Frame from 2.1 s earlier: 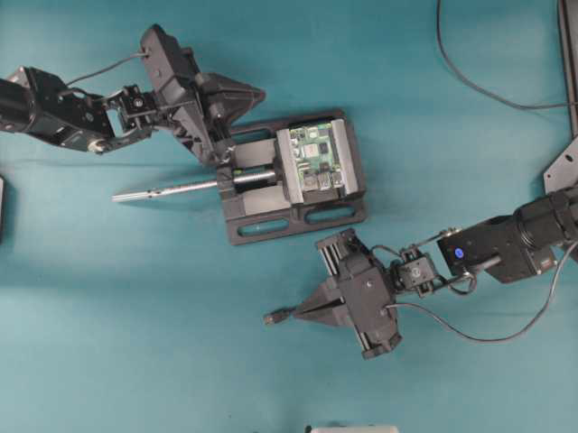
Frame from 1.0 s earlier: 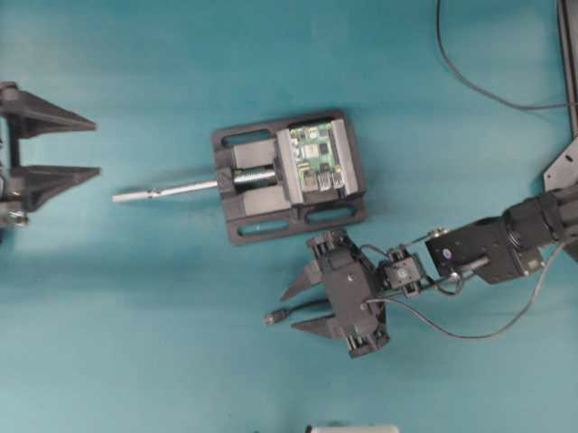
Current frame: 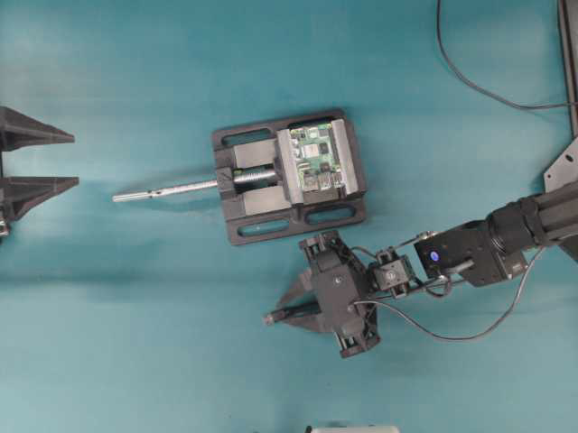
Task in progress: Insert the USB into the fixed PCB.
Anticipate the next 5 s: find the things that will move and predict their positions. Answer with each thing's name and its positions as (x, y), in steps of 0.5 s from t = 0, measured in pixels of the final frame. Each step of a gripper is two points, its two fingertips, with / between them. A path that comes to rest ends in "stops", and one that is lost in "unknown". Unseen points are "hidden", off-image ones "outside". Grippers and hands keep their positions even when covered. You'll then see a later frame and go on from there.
black USB plug: (275, 317) (271, 318) (277, 313) (295, 297) (317, 276) (338, 255) (349, 243) (347, 229) (344, 218) (343, 209) (342, 200)
robot's right gripper: (287, 337)/(279, 316) (291, 345)/(284, 325) (294, 339)/(289, 324) (292, 319)/(291, 303) (316, 290)/(323, 275) (345, 263)/(359, 254) (356, 252)/(372, 246) (353, 239)/(369, 235) (350, 230)/(367, 227) (351, 221)/(367, 218) (351, 214)/(367, 212)

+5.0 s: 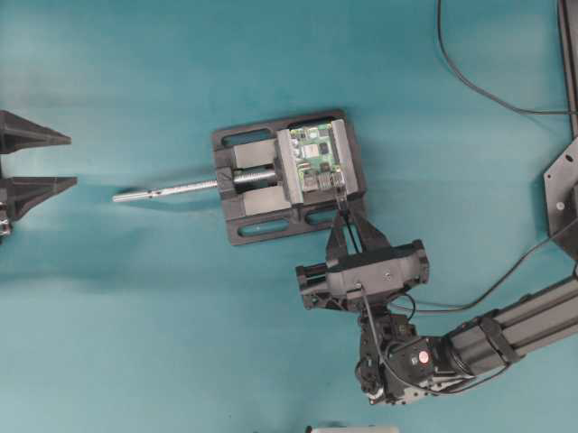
robot's right gripper: (351, 214)/(367, 212) (350, 209)/(367, 207) (350, 205)/(367, 203) (349, 203)/(366, 201) (346, 202)/(363, 201) (347, 200)/(363, 199) (347, 199)/(363, 197) (347, 196)/(363, 195) (347, 196)/(364, 195) (346, 194)/(363, 193) (346, 191)/(362, 189)

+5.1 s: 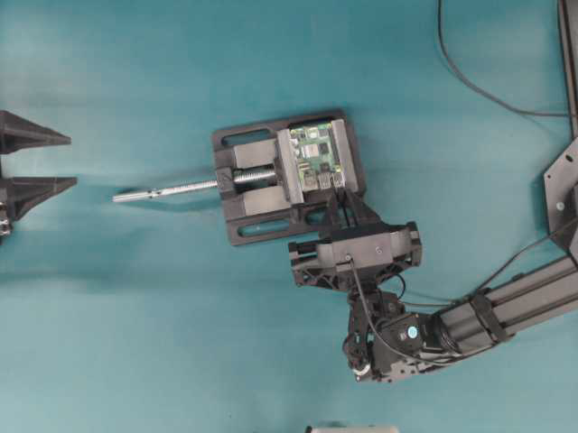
robot's right gripper: (346, 190)/(362, 188) (345, 188)/(362, 186) (345, 189)/(362, 188) (345, 194)/(362, 193) (345, 198)/(362, 196) (346, 200)/(363, 198) (341, 211)/(368, 207) (349, 207)/(377, 201) (359, 210)/(384, 192) (399, 195)/(416, 168) (449, 181)/(457, 150)

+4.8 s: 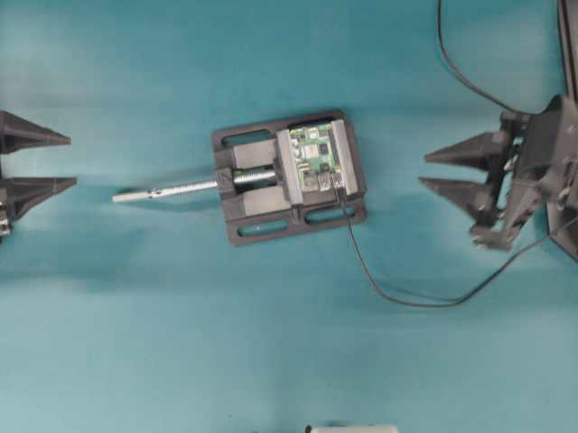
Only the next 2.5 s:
robot's right gripper: (432, 182)/(443, 152) (470, 183)/(476, 150) (474, 195)/(478, 163) (473, 207)/(476, 175) (474, 231)/(472, 198) (476, 241)/(472, 209)

